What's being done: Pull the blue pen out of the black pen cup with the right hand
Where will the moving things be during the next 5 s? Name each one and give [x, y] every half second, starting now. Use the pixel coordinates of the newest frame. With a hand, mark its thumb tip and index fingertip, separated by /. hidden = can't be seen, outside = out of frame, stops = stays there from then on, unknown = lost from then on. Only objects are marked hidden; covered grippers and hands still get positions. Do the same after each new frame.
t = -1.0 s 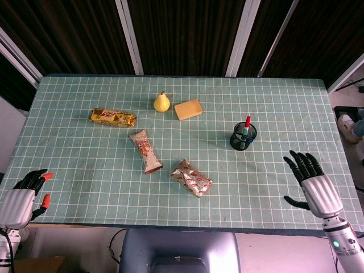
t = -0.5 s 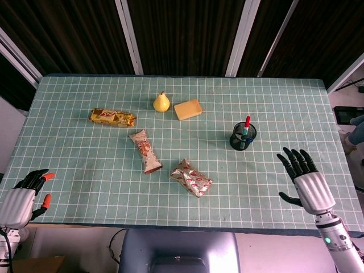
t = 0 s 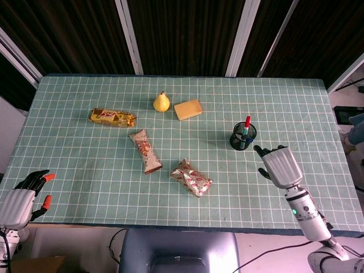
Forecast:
right robot hand: [259, 169]/[254, 147] [259, 153]/[257, 140] [259, 145]/[259, 136] [257, 143]/[255, 136] [254, 142]/[253, 137] [252, 142]/[252, 138] [249, 142]/[249, 138] [247, 143]/[247, 139] stops

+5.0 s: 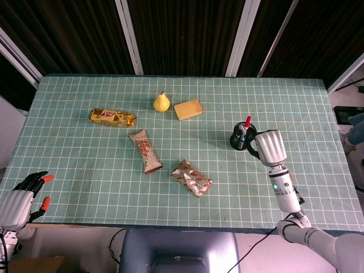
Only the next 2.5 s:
blue-capped white pen: [243, 134] [227, 159] [243, 168] [254, 164] stops
right robot hand: [246, 143]/[247, 138] [229, 168]/[228, 163] [238, 175]/[234, 169] [242, 170]/[239, 164] [256, 179]/[246, 151] [278, 190]/[273, 154]

